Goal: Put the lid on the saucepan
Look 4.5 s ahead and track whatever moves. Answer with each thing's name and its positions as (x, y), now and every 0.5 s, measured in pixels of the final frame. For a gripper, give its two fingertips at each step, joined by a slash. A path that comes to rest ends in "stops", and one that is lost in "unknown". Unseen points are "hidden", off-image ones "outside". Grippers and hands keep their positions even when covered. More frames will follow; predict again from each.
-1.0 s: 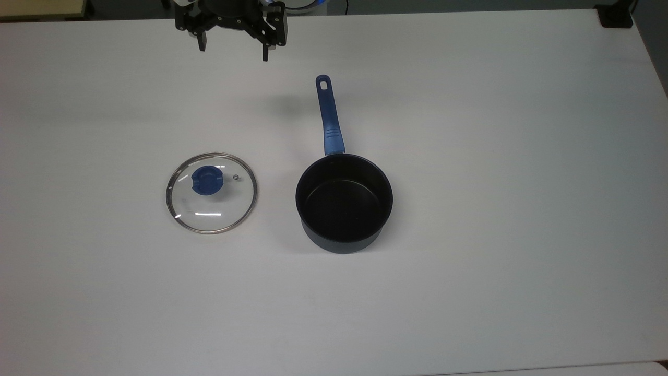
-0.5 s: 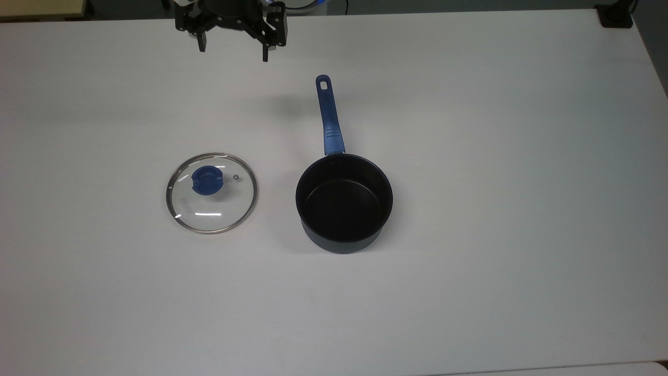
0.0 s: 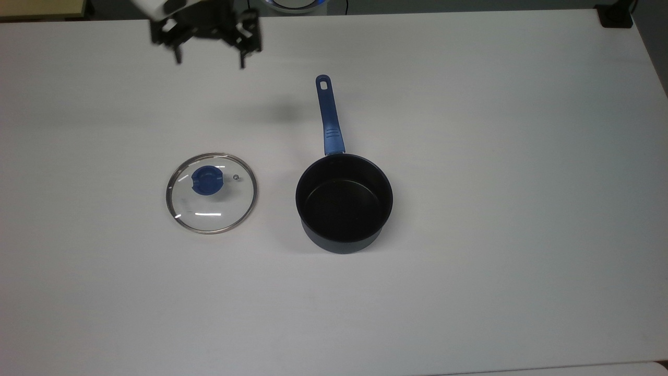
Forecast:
glass lid with blue knob: (212, 192) (212, 192) (212, 192) (212, 192) (212, 194) (259, 186) (316, 185) (343, 191) stops
robot gripper: (178, 63)/(242, 68) (155, 140)/(213, 137) (175, 174)/(228, 170) (188, 189)/(234, 185) (192, 191)/(227, 189) (237, 178)/(275, 176) (297, 177)/(335, 174) (325, 183)/(363, 180) (323, 187)/(369, 184) (300, 162)/(356, 161)

